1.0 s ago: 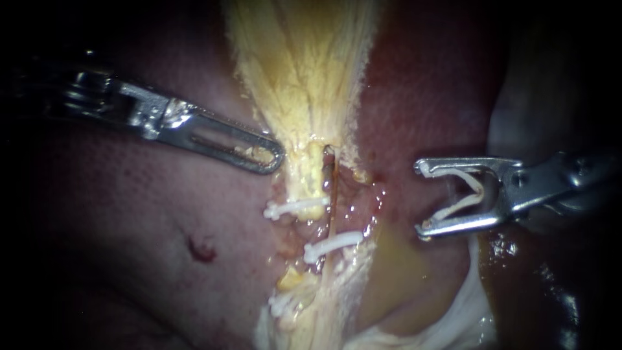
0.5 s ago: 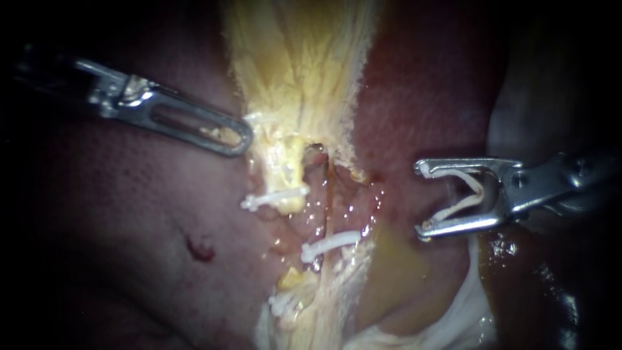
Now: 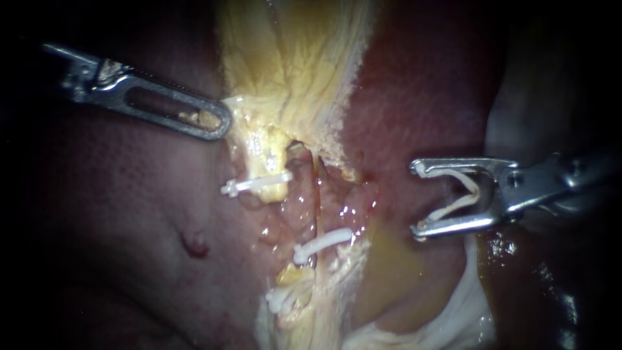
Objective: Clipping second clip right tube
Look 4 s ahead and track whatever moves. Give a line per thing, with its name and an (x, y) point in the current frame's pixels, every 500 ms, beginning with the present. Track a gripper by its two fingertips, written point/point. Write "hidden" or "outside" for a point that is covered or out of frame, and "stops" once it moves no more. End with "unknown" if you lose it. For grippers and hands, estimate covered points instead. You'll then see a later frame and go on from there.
white surgical clip: (446, 197) (399, 211) (372, 215) (345, 219) (326, 234) (324, 255) (324, 264) stops
curved white surgical clip: (323, 243) (324, 243) (324, 243) (324, 243) (324, 243) (320, 258) (321, 264) (327, 264) (328, 262)
right gripper: (411, 166)/(412, 231) (366, 184)/(363, 248) (344, 191)/(338, 248) (322, 197)/(313, 249) (296, 215)/(296, 265) (290, 238)/(296, 292) (288, 249)/(300, 301) (295, 252)/(304, 290) (293, 262)/(295, 276)

